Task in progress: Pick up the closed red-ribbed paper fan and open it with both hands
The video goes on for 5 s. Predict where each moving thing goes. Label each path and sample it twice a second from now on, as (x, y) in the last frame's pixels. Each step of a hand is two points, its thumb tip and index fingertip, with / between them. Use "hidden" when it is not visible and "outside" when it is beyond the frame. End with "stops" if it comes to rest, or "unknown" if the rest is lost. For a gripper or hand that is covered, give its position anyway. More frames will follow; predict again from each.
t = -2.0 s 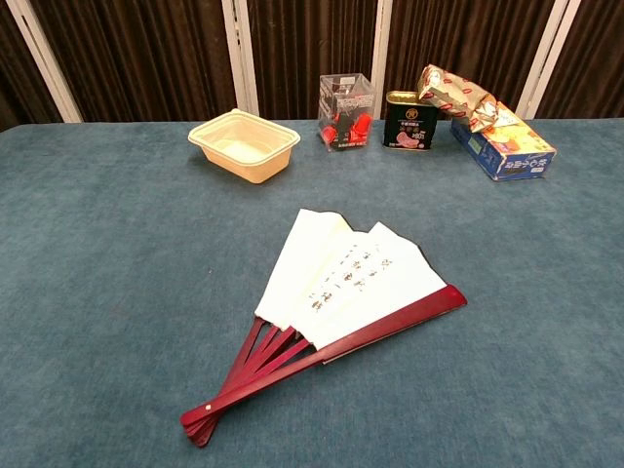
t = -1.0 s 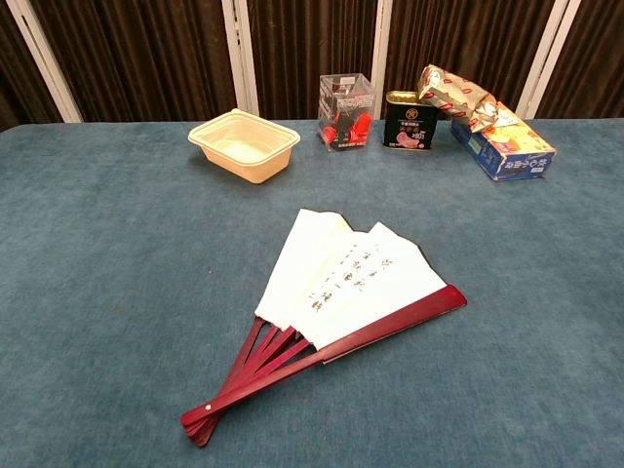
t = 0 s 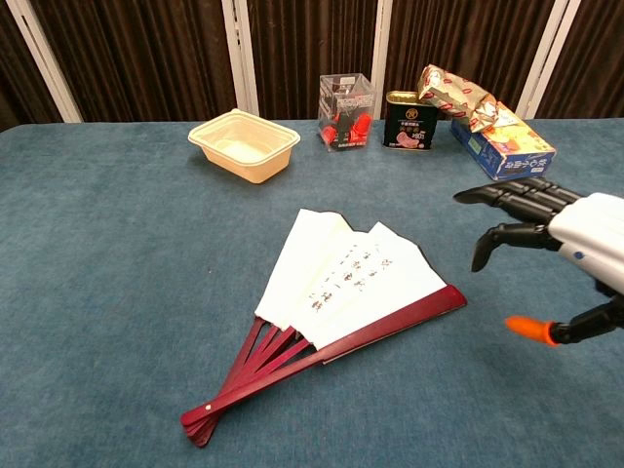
red-ribbed paper fan: (330, 310) (330, 310) (330, 310) (330, 310) (330, 310) (331, 312) (335, 316) (332, 290) (351, 200) (371, 150) (363, 126)
right robot hand: (507, 322)/(476, 269) (459, 350)/(429, 299) (423, 374)/(393, 321) (392, 387)/(358, 331) (355, 390)/(319, 330) (332, 389)/(304, 344) (321, 376)/(325, 362) (324, 324)/(326, 308) (354, 192)/(361, 179) (351, 96)/(364, 78) (333, 53)/(347, 32)

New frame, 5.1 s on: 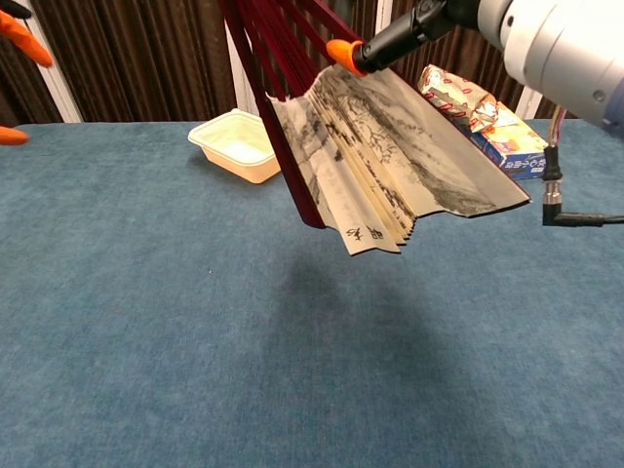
red-ribbed paper fan: (361, 122) (338, 113) (312, 110) (301, 115) (292, 95) (309, 87) (344, 95) (358, 115) (382, 152) (392, 176) (387, 214)
left robot hand: (25, 137)/(49, 64) (127, 145)/(150, 85) (199, 176)/(220, 121) (241, 193)/(241, 159) (227, 169)/(217, 143) (167, 135)/(154, 105) (121, 111)/(106, 87) (130, 121)/(114, 98) (147, 154)/(132, 132) (148, 183)/(136, 164) (120, 196)/(125, 164)
right robot hand: (329, 46)/(343, 25) (303, 25)/(316, 6) (265, 14)/(281, 0) (246, 17)/(263, 2) (286, 15)/(301, 0) (373, 25)/(387, 7) (453, 53)/(465, 33) (486, 94)/(497, 76) (516, 132)/(526, 115) (527, 169)/(537, 155) (533, 227)/(536, 205)

